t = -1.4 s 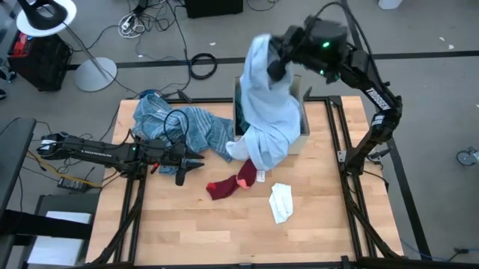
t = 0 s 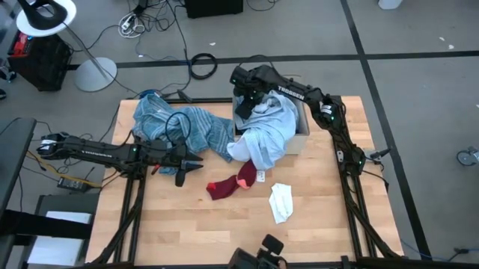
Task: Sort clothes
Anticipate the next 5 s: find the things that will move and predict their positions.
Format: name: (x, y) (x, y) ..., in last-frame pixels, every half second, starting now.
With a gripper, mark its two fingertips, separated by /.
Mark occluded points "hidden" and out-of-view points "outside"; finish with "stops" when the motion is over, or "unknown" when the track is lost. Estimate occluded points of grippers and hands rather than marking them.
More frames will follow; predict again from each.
light blue shirt: (265, 129) (265, 127) (265, 126) (265, 126) (265, 126) (265, 126) (264, 126) (261, 124) (263, 115) (265, 111) (265, 116)
robot's right gripper: (249, 109)/(252, 105) (254, 102)/(258, 97) (272, 100)/(276, 94) (293, 141)/(297, 136) (283, 164)/(287, 159) (275, 162)/(278, 157) (257, 156)/(258, 154) (252, 111)/(252, 111) (276, 53)/(276, 53) (270, 95)/(270, 95) (259, 113)/(262, 110)

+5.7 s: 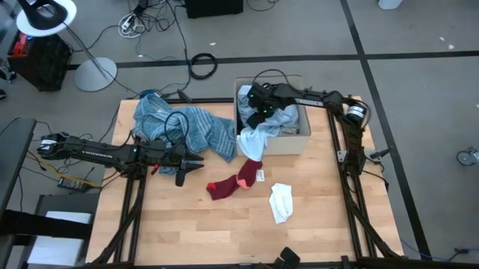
light blue shirt: (265, 119) (266, 118) (267, 117) (269, 113) (269, 111) (269, 111) (269, 111) (269, 111) (269, 111) (266, 110) (264, 108)
robot's right gripper: (257, 121)/(263, 115) (269, 106)/(276, 102) (266, 129)/(272, 125) (267, 137)/(272, 132) (268, 122)/(273, 118) (287, 91)/(294, 87) (309, 96)/(314, 91) (295, 103)/(300, 99) (278, 122)/(283, 118) (267, 126)/(271, 123) (268, 120)/(272, 116)

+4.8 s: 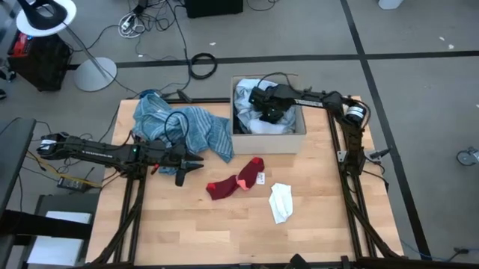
robot's right gripper: (267, 125)/(271, 122) (275, 107)/(280, 103) (283, 108)/(288, 105) (278, 127)/(282, 122) (272, 137)/(274, 131) (269, 135)/(270, 133) (264, 124)/(264, 124) (270, 110)/(271, 108) (272, 116)/(276, 110) (276, 143)/(279, 136) (259, 176)/(261, 169)

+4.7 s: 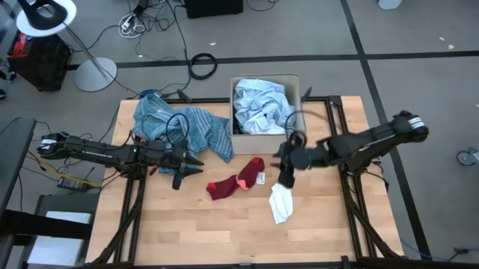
maroon sock: (251, 173) (251, 173) (251, 174) (253, 165) (260, 142) (270, 137) (279, 132) (285, 129) stops
robot's right gripper: (271, 163)/(274, 155) (256, 179)/(257, 172) (252, 176)/(254, 170) (256, 167)/(256, 166) (265, 133)/(265, 133) (275, 109)/(276, 108) (278, 119)/(282, 114) (253, 154)/(255, 148) (241, 176)/(242, 170) (236, 184)/(236, 179) (240, 178)/(240, 178)

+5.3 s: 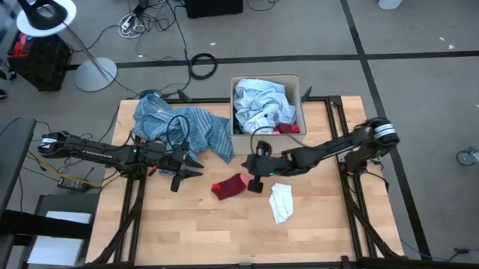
maroon sock: (230, 186) (230, 187) (231, 186) (235, 177) (246, 138) (259, 116) (267, 118) (270, 122) stops
white sock: (281, 203) (281, 203) (281, 203) (281, 203) (281, 203) (281, 203) (281, 203) (281, 203) (281, 203) (278, 192) (274, 174)
robot's right gripper: (242, 166)/(242, 166) (243, 167)/(243, 165) (232, 184)/(233, 177) (238, 177)/(238, 177) (247, 142)/(247, 142) (263, 107)/(264, 106) (269, 110)/(274, 103) (279, 143)/(284, 134) (282, 178)/(285, 171) (280, 199)/(282, 192) (279, 194)/(279, 193)

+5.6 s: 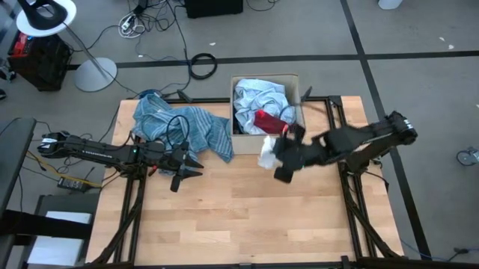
white sock: (269, 152) (267, 107) (272, 115) stops
robot's left gripper: (204, 168)/(203, 174) (204, 168)/(203, 174) (204, 168)/(203, 174) (204, 167)/(203, 174) (205, 162)/(204, 169) (205, 151)/(206, 157) (199, 129)/(202, 135) (190, 115)/(200, 124) (183, 120)/(193, 123) (190, 131)/(193, 133) (188, 113)/(188, 113)
robot's right gripper: (273, 152)/(273, 152) (271, 107)/(272, 106) (272, 98)/(276, 93) (273, 102)/(279, 94) (281, 129)/(285, 120) (286, 165)/(289, 157) (279, 165)/(282, 158) stops

